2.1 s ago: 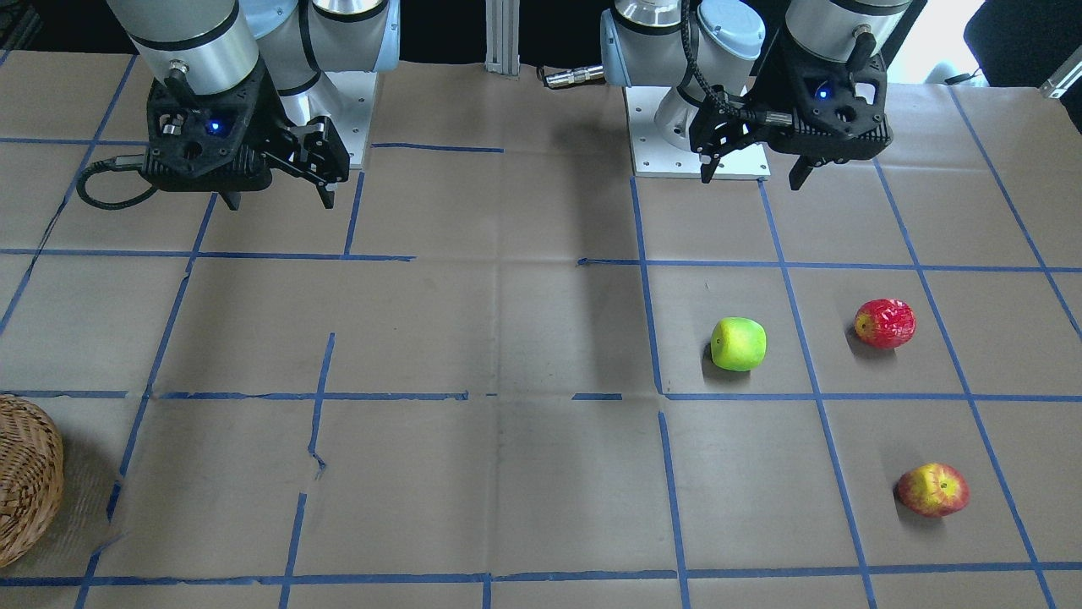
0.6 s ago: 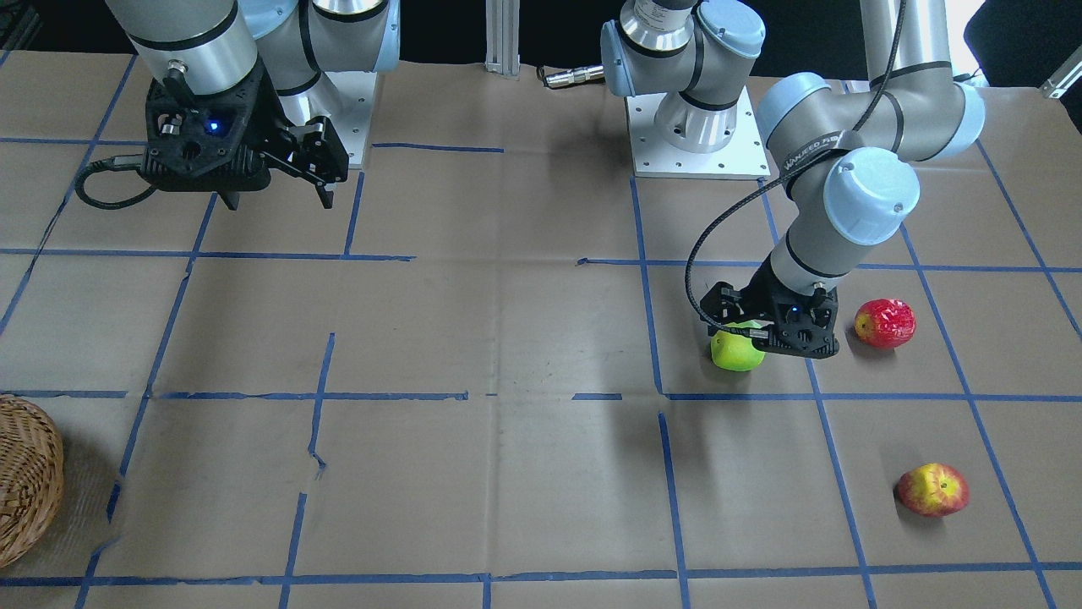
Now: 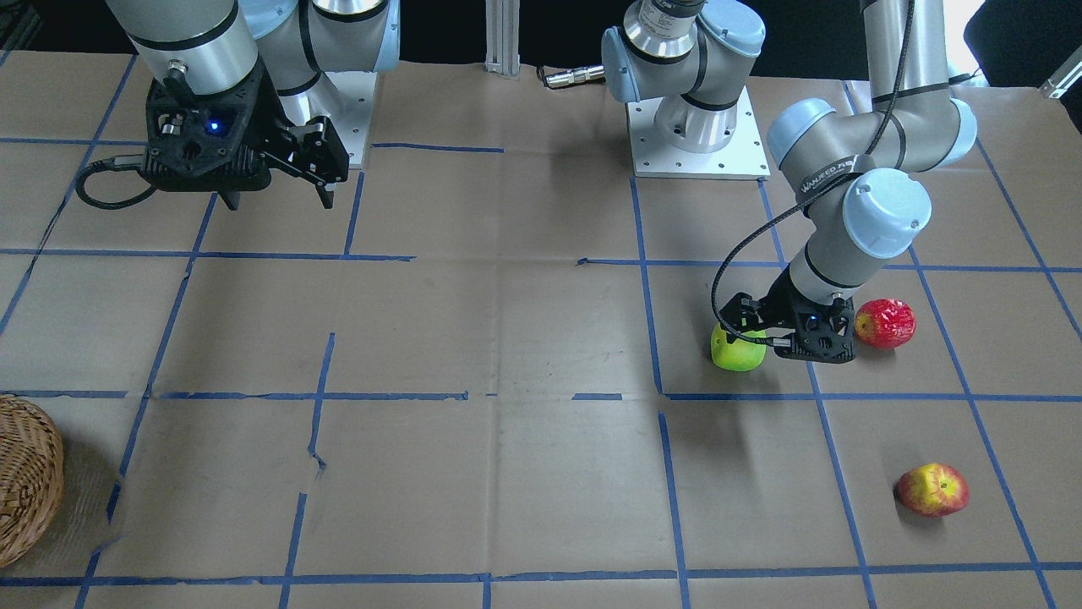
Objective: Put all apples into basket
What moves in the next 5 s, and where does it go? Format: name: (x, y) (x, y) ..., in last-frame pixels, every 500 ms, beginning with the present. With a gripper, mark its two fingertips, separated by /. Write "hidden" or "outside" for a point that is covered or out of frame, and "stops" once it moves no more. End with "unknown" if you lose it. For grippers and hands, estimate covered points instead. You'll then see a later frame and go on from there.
green apple: (737, 343) (737, 343) (737, 343) (738, 336) (677, 343) (568, 363) (490, 377) stops
robot's left gripper: (786, 345)/(728, 338) (774, 342)/(719, 338) (766, 351)/(716, 347) (755, 346)/(715, 345) (720, 337)/(674, 334) (559, 369)/(510, 358) (514, 385)/(470, 372) (515, 388)/(470, 375) (555, 385)/(490, 369) (784, 341)/(709, 330) (933, 312)/(870, 304)
robot's right gripper: (327, 203)/(241, 204) (326, 203)/(241, 204) (327, 203)/(241, 204) (327, 203)/(242, 204) (327, 203)/(242, 204) (326, 204)/(241, 206) (323, 207)/(237, 208) (324, 207)/(238, 208) (329, 210)/(245, 211) (363, 262)/(284, 261) (468, 323)/(399, 314)

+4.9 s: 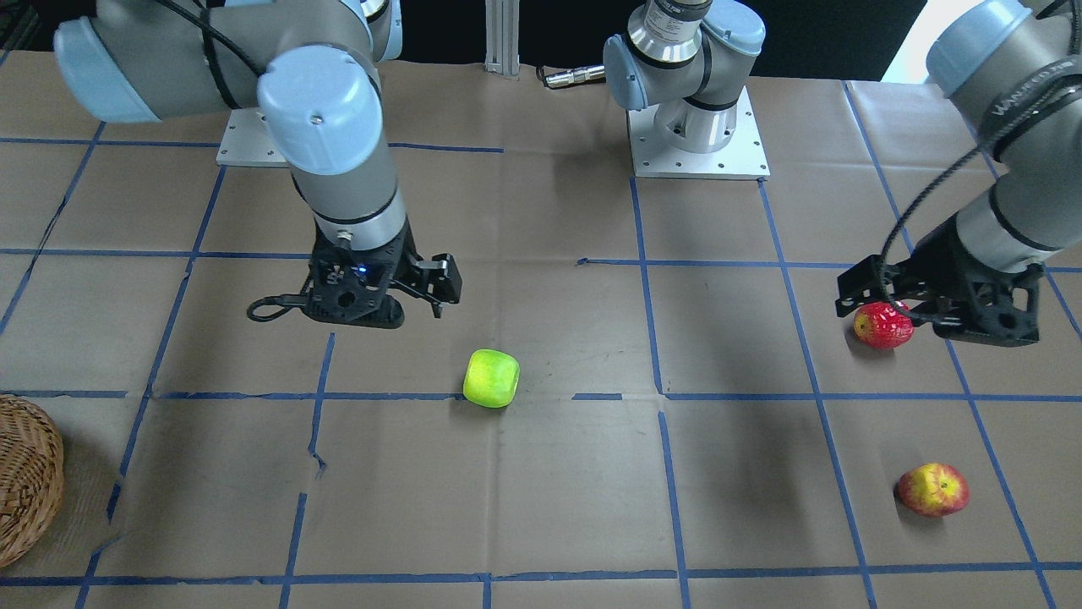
green apple: (490, 377) (490, 377) (490, 377) (483, 377) (435, 377) (324, 379) (127, 382) (15, 384) hidden hidden hidden
red apple: (884, 323) (884, 323) (884, 323) (884, 322) (880, 317) (848, 311) (780, 303) (692, 324) (580, 385) (516, 420) (516, 420)
robot's left gripper: (906, 320)/(840, 311) (950, 302)/(896, 296) (922, 319)/(873, 315) (911, 336)/(864, 333) (890, 326)/(845, 323) (893, 321)/(855, 318) (851, 307)/(806, 303) (688, 320)/(639, 302) (555, 405)/(513, 378) (528, 434)/(488, 406) (530, 429)/(488, 400)
robot's right gripper: (438, 310)/(365, 303) (506, 347)/(443, 332) (514, 368)/(454, 351) (516, 384)/(461, 369) (496, 383)/(450, 373) (348, 375)/(294, 370) (137, 376)/(77, 381) outside outside outside outside

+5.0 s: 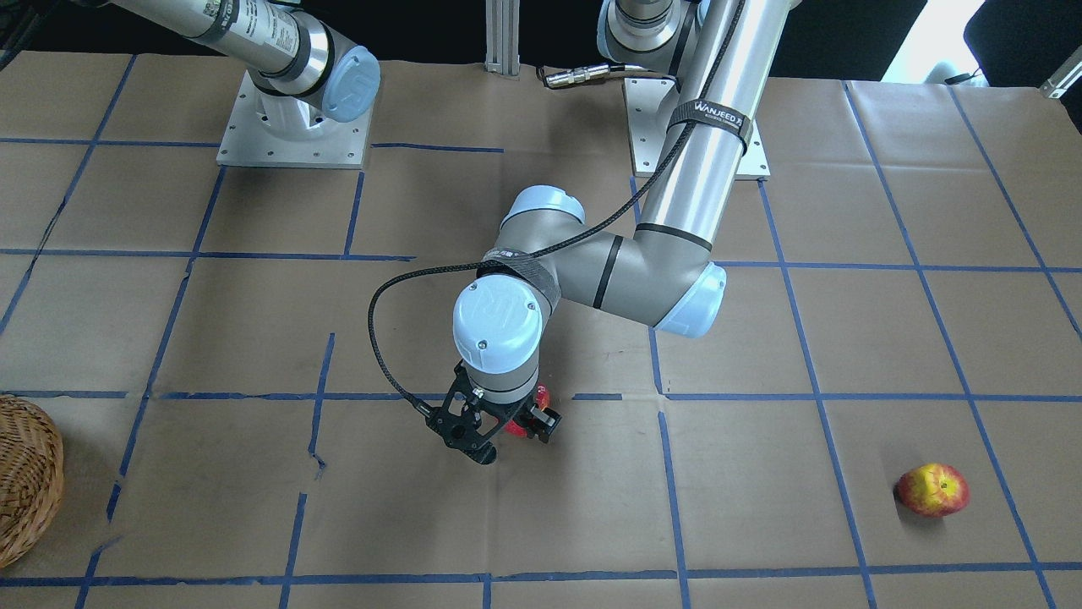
red apple: (516, 420) (516, 420) (516, 420) (516, 420) (516, 420) (515, 419) (509, 416) (503, 413) (304, 405) (105, 398) hidden
red-yellow apple: (931, 489) (931, 489) (931, 489) (931, 489) (931, 489) (931, 489) (931, 489) (931, 489) (880, 468) (791, 439) (526, 382)
robot's left gripper: (530, 429)/(488, 400) (591, 421)/(527, 385) (903, 395)/(827, 379) (988, 448)/(921, 444) (990, 495)/(927, 494) (997, 507)/(934, 508) (983, 502)/(922, 502) (965, 497)/(908, 497) (953, 499)/(912, 500) (807, 449)/(756, 437) (552, 398)/(511, 375)
robot's right gripper: outside (45, 386)/outside (239, 369)/(164, 375) (414, 393)/(345, 387) (538, 415)/(473, 396) (546, 421)/(485, 399) (534, 423)/(482, 404) (524, 420)/(479, 406) (368, 401)/(313, 396) (94, 393)/(28, 401) outside

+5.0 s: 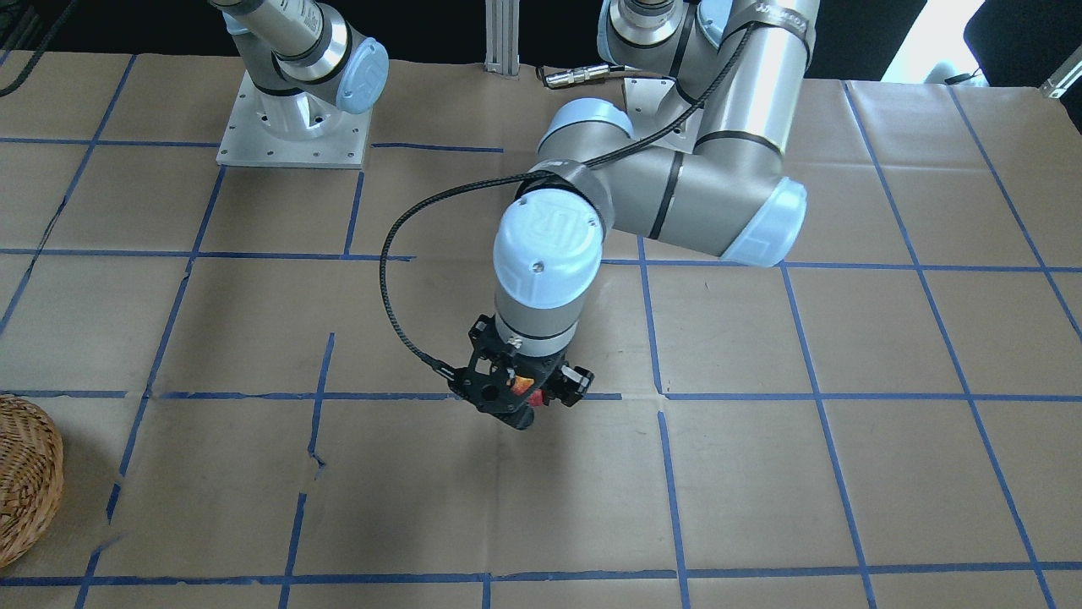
red-yellow apple: (526, 382) (518, 386) (510, 389) (504, 392) (504, 392) (504, 392) (503, 394) (503, 396) (502, 398) (356, 402) (157, 410)
robot's left gripper: (552, 398)/(511, 375) (517, 401)/(480, 381) (521, 413)/(470, 387) (619, 393)/(546, 366) (789, 224)/(706, 212) (783, 176)/(706, 172) (795, 189)/(717, 187) stops
robot's right gripper: outside outside outside (56, 396)/outside (315, 387)/(241, 383) (478, 403)/(414, 385) (524, 405)/(463, 386) (533, 401)/(474, 383) (527, 398)/(477, 386) (459, 392)/(411, 384) (207, 398)/(150, 402)

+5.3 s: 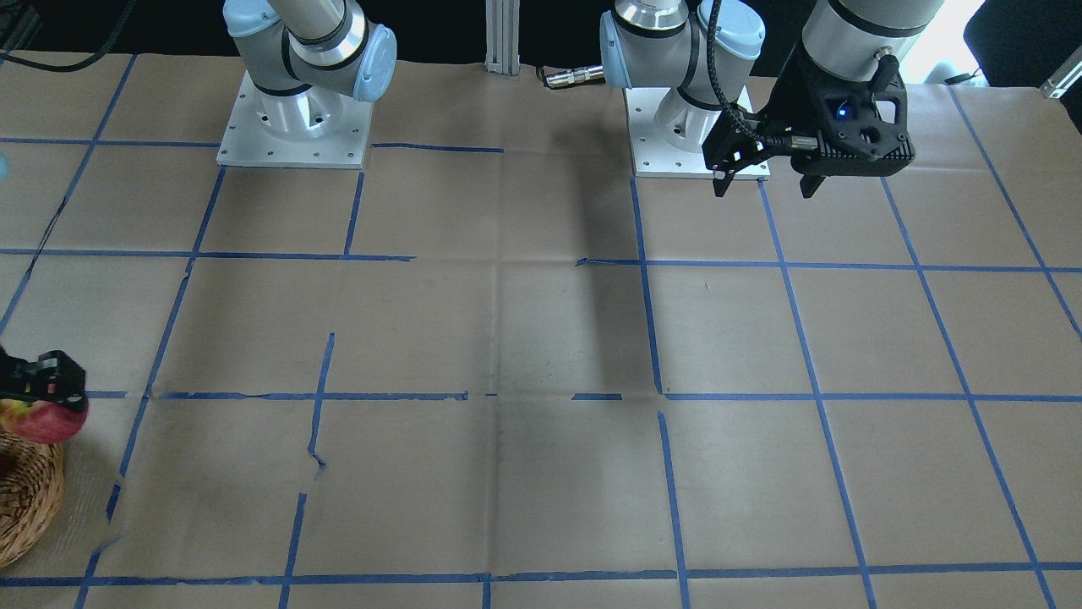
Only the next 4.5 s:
red-yellow apple: (44, 414) (26, 436) (8, 458) stops
robot's right gripper: (80, 407)/(19, 421) outside (8, 442)/outside (0, 390)/outside (49, 275)/outside (203, 239)/(109, 235) (303, 235)/(215, 226) (314, 236)/(226, 228) (315, 235)/(230, 223) (302, 229)/(217, 213)

